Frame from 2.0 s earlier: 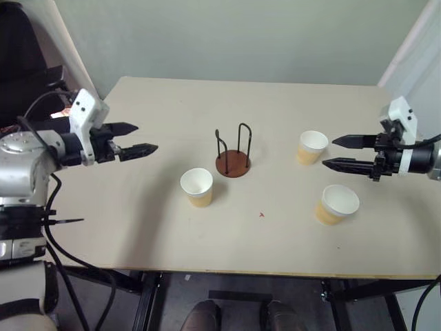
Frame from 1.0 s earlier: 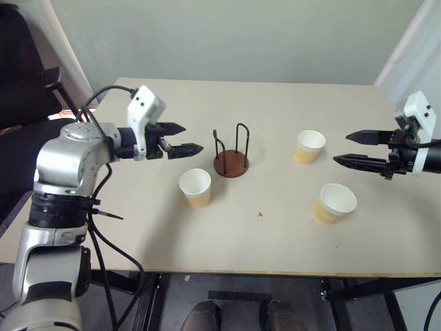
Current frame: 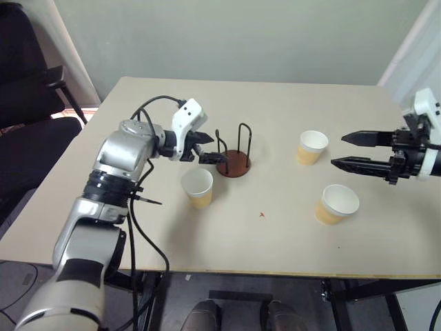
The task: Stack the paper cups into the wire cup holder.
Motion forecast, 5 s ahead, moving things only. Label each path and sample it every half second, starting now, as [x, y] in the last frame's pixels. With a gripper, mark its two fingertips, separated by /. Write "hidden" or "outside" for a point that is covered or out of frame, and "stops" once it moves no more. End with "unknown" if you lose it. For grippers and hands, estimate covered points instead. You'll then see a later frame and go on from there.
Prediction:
wire cup holder with wooden base: [233, 154] [233, 154] [235, 153] [247, 158] [269, 177] [278, 195] [277, 197] stops
white and yellow paper cup: [311, 147] [311, 147] [311, 147] [313, 147] [315, 148] [315, 148] [314, 148] [312, 148] [312, 148] [312, 148] [316, 135]
left gripper: [214, 140]/[228, 159] [228, 146]/[237, 162] [235, 147]/[238, 150] [246, 152]/[248, 155] [267, 170]/[269, 174] [274, 188]/[276, 197] [254, 175]/[257, 203] [239, 125]/[245, 155] [210, 118]/[222, 143] [212, 120]/[223, 146] [215, 123]/[225, 150]
right gripper: [341, 139]/[331, 161] [336, 135]/[327, 160] [336, 136]/[327, 161] [346, 140]/[338, 166] [364, 147]/[356, 176] [367, 149]/[359, 179] [356, 144]/[348, 175] [332, 128]/[325, 158] [320, 129]/[314, 157] [313, 141]/[309, 162] [319, 134]/[315, 148]

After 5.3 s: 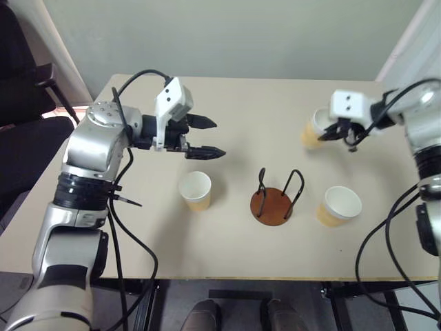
white and yellow paper cup: [319, 128] [305, 139] [290, 164] [275, 189] [273, 188] [272, 188] [272, 188] [272, 188] [272, 188] [274, 189] [280, 191]
white and yellow paper cup: [195, 190] [195, 190] [195, 190] [195, 190] [195, 190] [195, 190] [195, 190] [196, 184] [205, 166] [242, 139] [273, 149]
left gripper: [217, 126]/[227, 152] [224, 133]/[229, 163] [226, 137]/[230, 167] [228, 141]/[231, 172] [190, 175]/[187, 211] [183, 180]/[181, 213] [189, 183]/[186, 213] [196, 186]/[194, 202] [205, 175]/[205, 181] [240, 150]/[241, 156] [269, 159]/[270, 165]
right gripper: [323, 130]/[318, 139] [312, 134]/[310, 151] [297, 150]/[302, 173] [283, 165]/[294, 196] [302, 152]/[308, 181] [307, 149]/[313, 178] [306, 149]/[312, 178] [307, 147]/[310, 177] [309, 142]/[313, 173] [315, 147]/[322, 178] [331, 150]/[336, 183]

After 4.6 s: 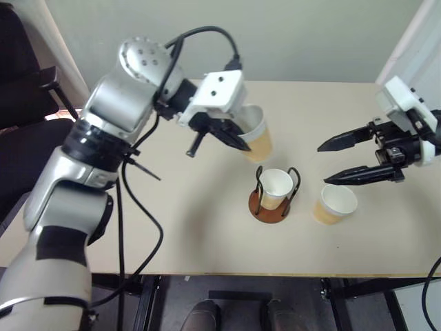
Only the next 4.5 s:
white and yellow paper cup: [252, 133] [278, 152] [285, 170] [284, 174] [283, 184] stops
white and yellow paper cup: [336, 204] [343, 207] [343, 207] [343, 207] [343, 207] [343, 207] [343, 207] [329, 192] [311, 173] [301, 163]
left gripper: [249, 145]/[251, 150] [274, 163]/[274, 168] [278, 177]/[278, 183] [281, 172]/[278, 182] [293, 138]/[277, 169] [250, 138]/[240, 172] [238, 140]/[230, 174] [237, 146]/[229, 180] [236, 153]/[228, 187] [236, 157]/[228, 191]
right gripper: [317, 150]/[324, 181] [334, 150]/[339, 184] [337, 154]/[340, 191] [334, 158]/[337, 194] [331, 164]/[329, 196] [336, 186]/[334, 216] [338, 203]/[339, 226] [328, 193]/[328, 211] [315, 177]/[313, 189] [307, 167]/[305, 177]

